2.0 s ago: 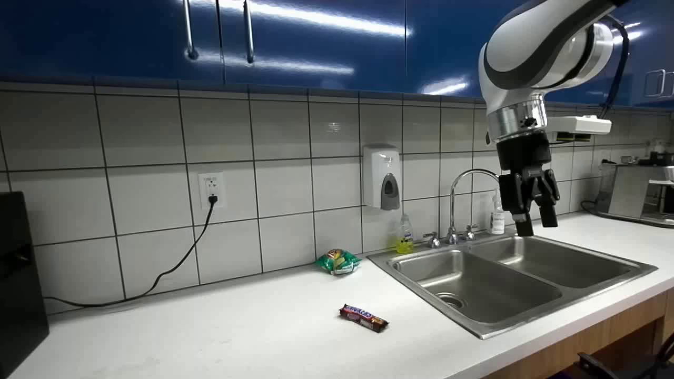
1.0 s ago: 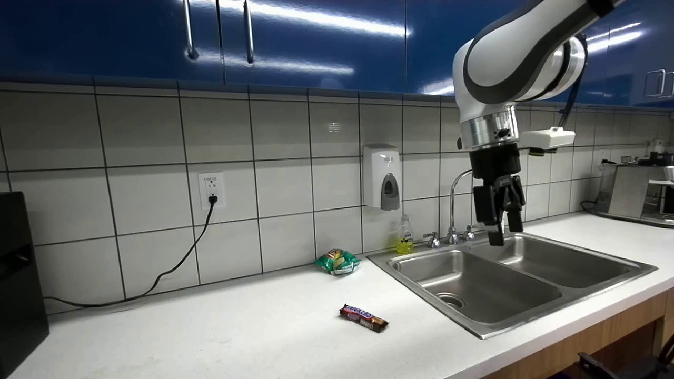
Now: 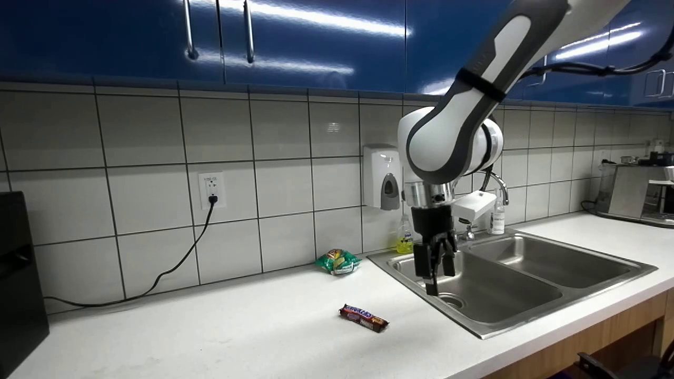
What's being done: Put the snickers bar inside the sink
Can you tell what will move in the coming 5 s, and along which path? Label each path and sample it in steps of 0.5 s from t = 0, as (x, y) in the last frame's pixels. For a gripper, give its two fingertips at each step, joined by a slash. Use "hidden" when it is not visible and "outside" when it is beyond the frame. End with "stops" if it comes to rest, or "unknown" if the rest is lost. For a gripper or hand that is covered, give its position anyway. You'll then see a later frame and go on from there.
gripper: (448, 275)/(434, 293) (417, 292)/(402, 309) (397, 296)/(381, 312) (386, 300)/(369, 316) (377, 302)/(359, 317) (371, 307)/(354, 322) (369, 307)/(352, 322) (369, 307)/(351, 322) (370, 306)/(352, 321) (369, 313)/(357, 323) (366, 316)/(363, 319)

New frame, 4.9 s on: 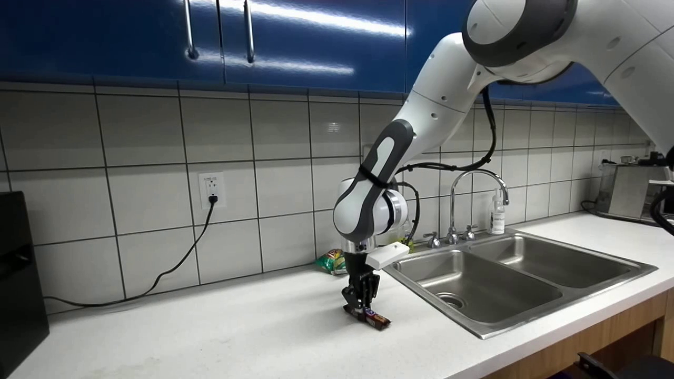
Snickers bar: (366, 317) (367, 314) (366, 299) (371, 285) (399, 273) (435, 265) (463, 264) (473, 272) (475, 284) (476, 296) (476, 307)
gripper: (367, 316)/(363, 320) (367, 315)/(364, 318) (364, 300)/(361, 302) (367, 287)/(364, 290) (398, 275)/(394, 277) (436, 266)/(432, 268) (465, 267)/(461, 268) (474, 275)/(470, 276) (476, 286)/(472, 288) (477, 301)/(473, 303) (479, 311)/(475, 313)

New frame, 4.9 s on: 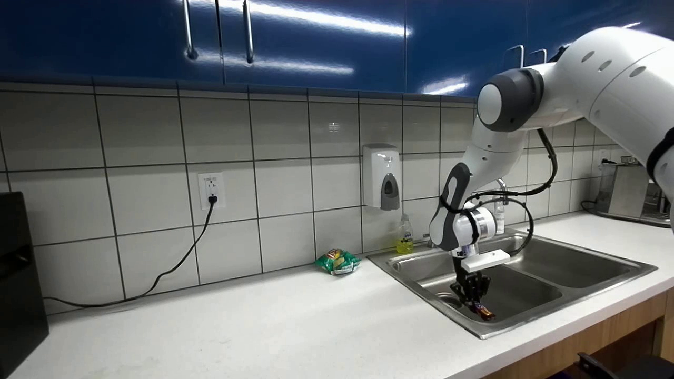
Snickers bar: (476, 306) (474, 312) (475, 314) (475, 315) (470, 316) stops
gripper: (479, 310)/(475, 311) (478, 316)/(474, 318) (478, 318)/(474, 320) (478, 320)/(475, 321) (482, 318)/(471, 322) (484, 309)/(463, 317) (481, 302)/(459, 310) (473, 288)/(452, 296) (470, 277)/(448, 284) (472, 269)/(450, 276) (475, 269)/(452, 277)

